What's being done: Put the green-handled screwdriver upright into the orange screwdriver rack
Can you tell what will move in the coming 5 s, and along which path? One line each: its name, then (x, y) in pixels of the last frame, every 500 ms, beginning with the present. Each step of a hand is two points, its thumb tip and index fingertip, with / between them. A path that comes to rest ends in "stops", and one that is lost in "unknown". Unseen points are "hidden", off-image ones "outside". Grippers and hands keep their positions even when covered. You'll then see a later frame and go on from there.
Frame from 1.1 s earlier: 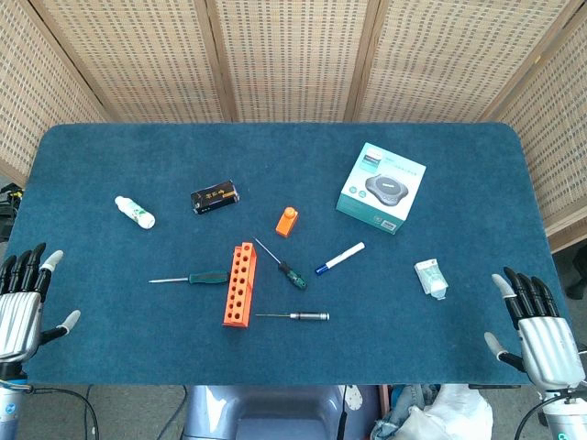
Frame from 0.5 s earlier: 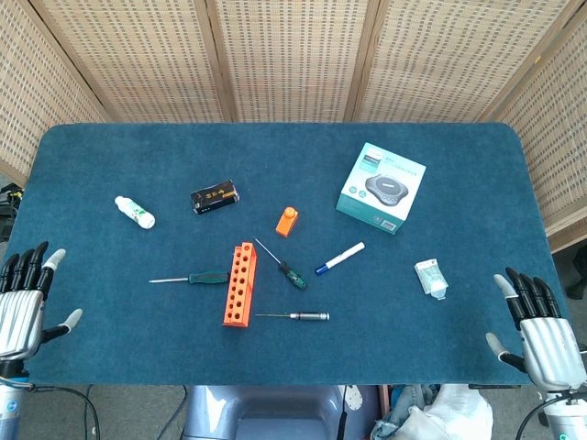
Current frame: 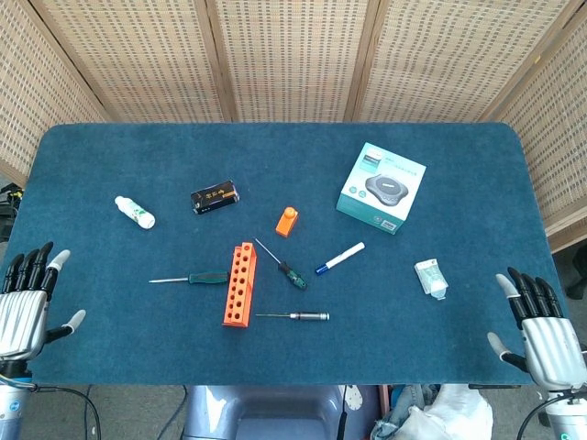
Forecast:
green-handled screwdriver: (191, 279) (191, 279) (191, 279) (191, 279) (191, 279) (191, 279) (191, 279) (191, 278) (194, 274) (199, 256) (206, 248)
left robot hand: (83, 312)/(68, 252) (107, 301)/(100, 251) (147, 287)/(147, 245) (182, 284)/(184, 249) (198, 289)/(199, 258) (210, 291)/(211, 264) (212, 287)/(212, 264) (215, 284)/(215, 266) (214, 280)/(214, 260) (205, 264)/(202, 244) (206, 257)/(202, 235)
right robot hand: (490, 334)/(498, 276) (491, 334)/(501, 275) (493, 333)/(504, 274) (497, 332)/(508, 273) (499, 332)/(511, 272) (500, 332)/(513, 272) (498, 332)/(512, 272) (500, 332)/(513, 272) (498, 332)/(512, 272) (495, 333)/(506, 274) (494, 333)/(505, 274)

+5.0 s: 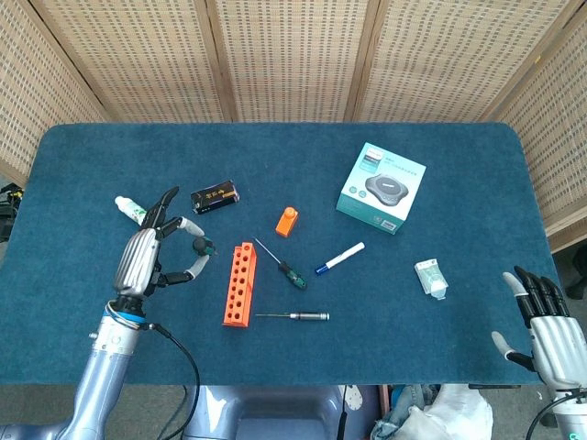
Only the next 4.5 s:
green-handled screwdriver: (206, 247) (227, 254) (233, 254) (236, 256) (236, 259) (238, 264) (239, 270) (240, 275) (244, 272) (246, 270)
left robot hand: (206, 257)/(202, 235) (228, 263)/(223, 241) (233, 262)/(230, 240) (236, 263)/(232, 242) (236, 265)/(232, 244) (236, 270)/(233, 250) (236, 276)/(233, 257) (237, 280)/(236, 263) (235, 276)/(236, 254) (224, 269)/(226, 243)

